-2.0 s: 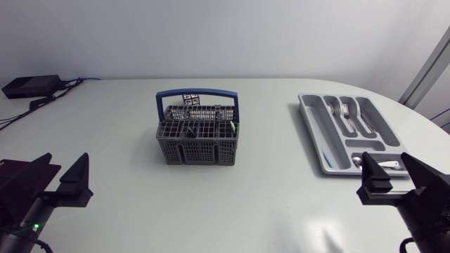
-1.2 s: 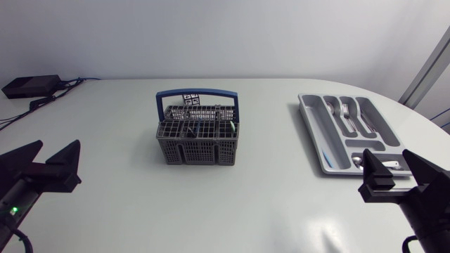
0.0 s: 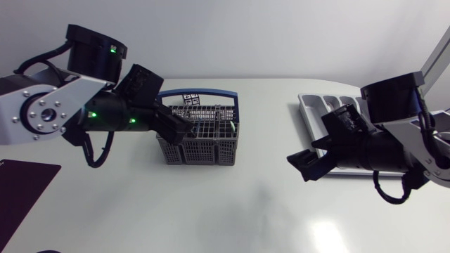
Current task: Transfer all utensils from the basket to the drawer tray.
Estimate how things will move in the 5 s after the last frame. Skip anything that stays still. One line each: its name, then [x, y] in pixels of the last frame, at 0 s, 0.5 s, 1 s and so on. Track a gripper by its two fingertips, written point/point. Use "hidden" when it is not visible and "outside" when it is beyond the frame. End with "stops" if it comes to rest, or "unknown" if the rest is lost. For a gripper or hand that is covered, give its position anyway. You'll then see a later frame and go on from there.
blue plastic straw: [198, 137] hidden hidden hidden [197, 111] [203, 91] [220, 110] [227, 119] [242, 120] [282, 123] [322, 125]
robot's left gripper: [172, 110]/[195, 126] [192, 118]/[208, 129] [201, 119]/[205, 121] [202, 114]/[202, 114] [192, 86]/[192, 86] [191, 51]/[192, 51] [213, 80]/[214, 80] [217, 82]/[218, 82] [208, 62]/[216, 58] [161, 38]/[174, 32] [179, 90]/[190, 111]
robot's right gripper: [286, 161]/[313, 147] [273, 165]/[298, 149] [270, 166]/[295, 149] [269, 167]/[293, 149] [268, 163]/[293, 144] [256, 140]/[284, 115] [225, 146]/[246, 124] [227, 139]/[232, 134] [229, 148]/[229, 147] [287, 123]/[287, 123] [332, 133]/[332, 133]

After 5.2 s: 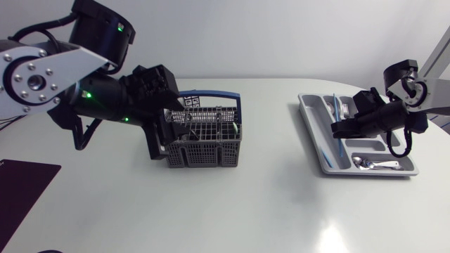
blue plastic straw: [338, 126] [328, 146] [327, 152] [327, 152] [327, 152] [327, 152] [327, 152] [327, 152] [327, 152] hidden hidden
small metal spoon: [196, 142] [196, 142] [196, 142] hidden hidden [193, 119] [208, 123] [232, 131] [256, 138] [263, 145] [267, 144]
robot's left gripper: [184, 108]/[190, 132] [187, 116]/[186, 142] [192, 124]/[186, 144] [199, 121]/[193, 137] [200, 119]/[194, 135] [197, 107]/[190, 124] [193, 84]/[191, 106] [205, 88]/[205, 88] [237, 119]/[237, 119] [245, 129]/[245, 129] [247, 126]/[247, 126]
robot's right gripper: [333, 138]/[334, 138] [323, 145]/[337, 145] [298, 141]/[320, 135] [291, 146]/[313, 138] [291, 152]/[313, 144] [291, 151]/[313, 142] [295, 147]/[318, 137] [282, 144]/[307, 127] [257, 151]/[282, 128] [253, 143]/[267, 128] [254, 140]/[256, 137]

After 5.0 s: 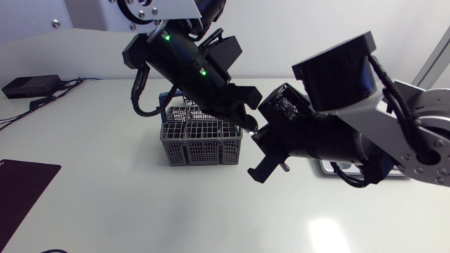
small metal spoon: [267, 144] [290, 145] [312, 145] [351, 153] [378, 158] [382, 161] [382, 165] stops
robot's left gripper: [247, 126]/[247, 126] [248, 124]/[248, 124] [225, 98]/[242, 99] [221, 100]/[239, 101] [208, 106]/[225, 108] [199, 112]/[215, 114] [191, 120]/[207, 123] [182, 134]/[196, 141] [179, 143]/[191, 155] [181, 146]/[192, 160] [181, 150]/[192, 163]
robot's right gripper: [254, 140]/[256, 137] [255, 146]/[255, 146] [297, 145]/[297, 145] [344, 161]/[344, 161] [371, 159]/[372, 159] [371, 162]/[372, 157] [350, 147]/[354, 134] [273, 139]/[283, 127] [239, 138]/[250, 129] [233, 128]/[242, 122] [238, 125]/[240, 124]

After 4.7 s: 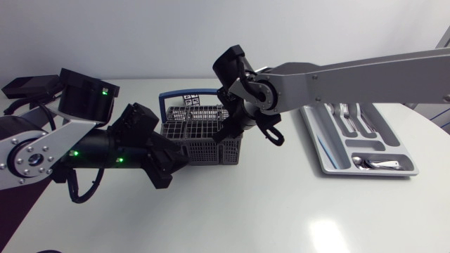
light green plastic spoon: hidden hidden hidden [238, 122] [240, 133] [235, 175] [232, 179] [229, 183] [227, 176] [226, 156] [225, 143]
robot's left gripper: [181, 148]/[192, 161] [181, 150]/[192, 163] [181, 152]/[192, 166] [188, 149]/[199, 165] [196, 151]/[209, 175] [212, 169]/[222, 199] [223, 184]/[230, 209] [229, 193]/[232, 204] [230, 193]/[230, 194] [225, 163]/[226, 164] [227, 139]/[228, 140]
robot's right gripper: [236, 128]/[241, 123] [238, 123]/[239, 123] [240, 111]/[241, 111] [244, 92]/[245, 92] [248, 120]/[249, 119] [240, 160]/[240, 160] [236, 164]/[237, 163] [235, 163]/[235, 162] [234, 162]/[236, 159] [235, 145]/[247, 134] [218, 132]/[232, 126]

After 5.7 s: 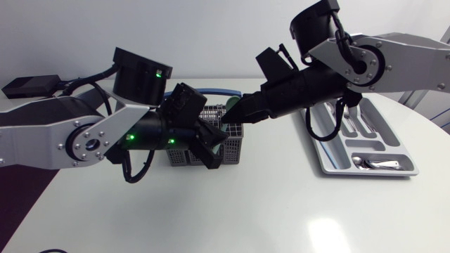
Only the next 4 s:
light green plastic spoon: [225, 126] [277, 135] [330, 144] [367, 151] [381, 158] [387, 166] stops
robot's left gripper: [230, 136]/[230, 136] [221, 130]/[235, 143] [180, 114]/[202, 134] [144, 116]/[169, 135] [121, 121]/[149, 138] [111, 130]/[139, 147] [83, 132]/[116, 147] [66, 143]/[103, 155] [61, 154]/[100, 159]
robot's right gripper: [222, 121]/[224, 121] [229, 122]/[229, 122] [303, 139]/[303, 139] [373, 152]/[373, 152] [385, 159]/[385, 159] [386, 173]/[393, 154] [363, 147]/[385, 120] [353, 144]/[390, 125] [358, 150]/[401, 140]

